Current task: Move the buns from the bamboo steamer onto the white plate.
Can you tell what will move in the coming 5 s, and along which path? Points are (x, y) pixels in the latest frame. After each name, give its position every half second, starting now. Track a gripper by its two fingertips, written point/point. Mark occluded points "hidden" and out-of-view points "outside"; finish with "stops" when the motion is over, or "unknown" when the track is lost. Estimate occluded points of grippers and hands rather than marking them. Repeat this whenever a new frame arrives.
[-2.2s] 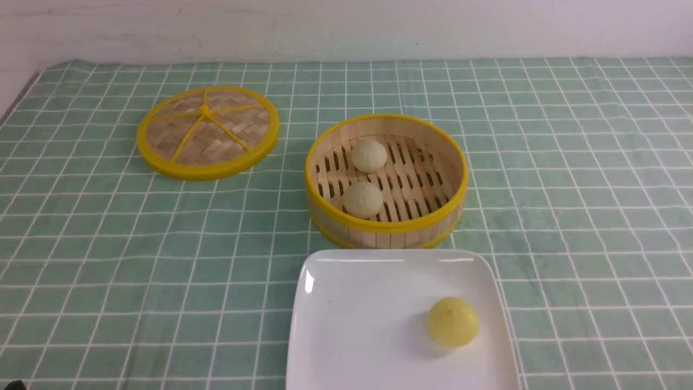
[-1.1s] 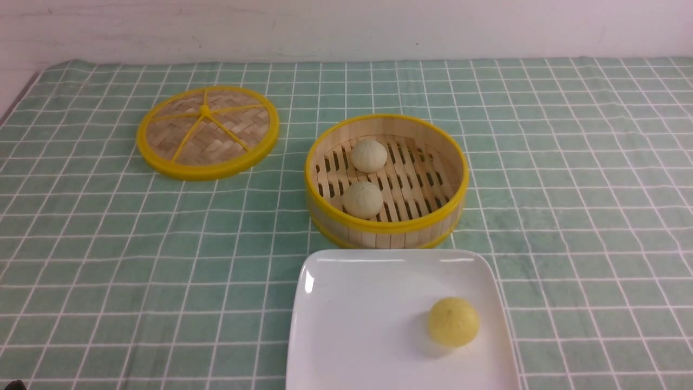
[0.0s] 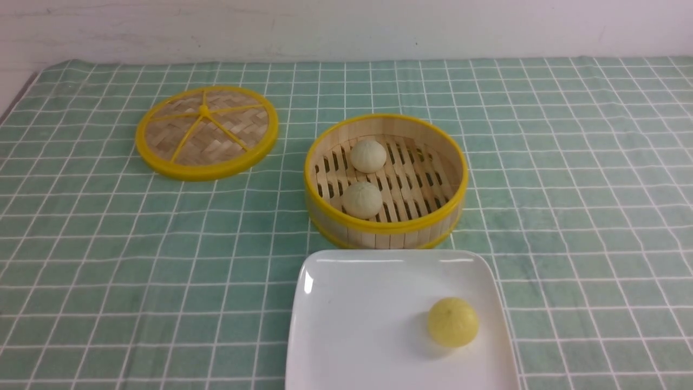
beige bun: (363, 199) (363, 199) (363, 199) (363, 199) (363, 199) (356, 195) (370, 212) (386, 258) (388, 288) stops
robot's left gripper: outside (78, 387)/(78, 387) (263, 223)/(266, 220) (348, 183)/(369, 173) (339, 166)/(365, 163) (350, 191)/(355, 191) (362, 142)/(364, 142) (396, 275)/(399, 276) (392, 258)/(416, 265) (365, 163)/(371, 165) (362, 139)/(367, 139)

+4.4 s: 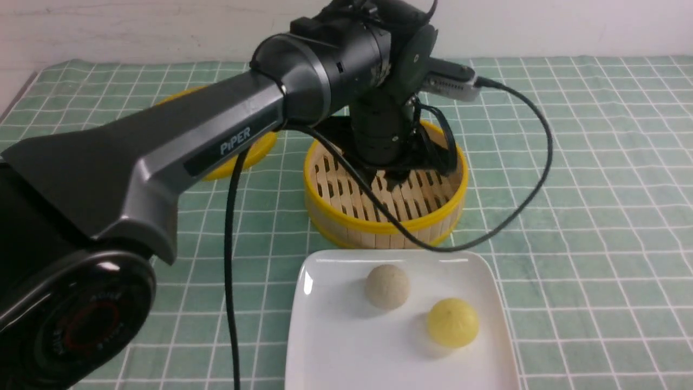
beige bun: hidden hidden hidden (366, 167) (356, 212) (347, 257) (341, 297) (349, 312) stops
robot's left gripper: (373, 179)/(394, 185) (355, 143)/(357, 143) (356, 145)/(383, 142) (364, 164)/(366, 164) (324, 73)/(326, 73) (313, 272)/(315, 272) (329, 294)/(340, 294) (327, 242)/(364, 245) (274, 53)/(277, 53) (136, 233)/(136, 233) (157, 339)/(159, 340)

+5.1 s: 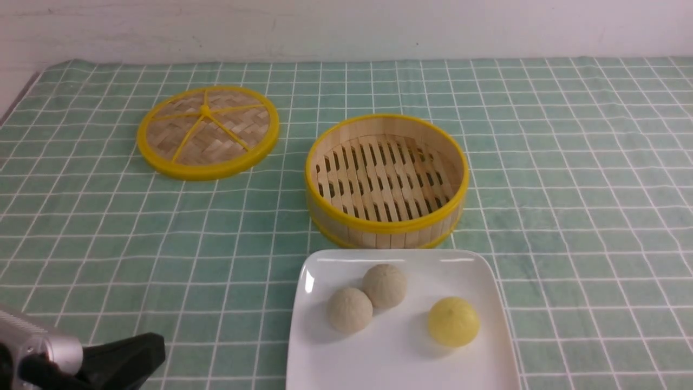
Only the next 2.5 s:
robot's left gripper: (156, 344)/(158, 345) (130, 310)/(134, 312) (13, 367)/(20, 366) outside stops

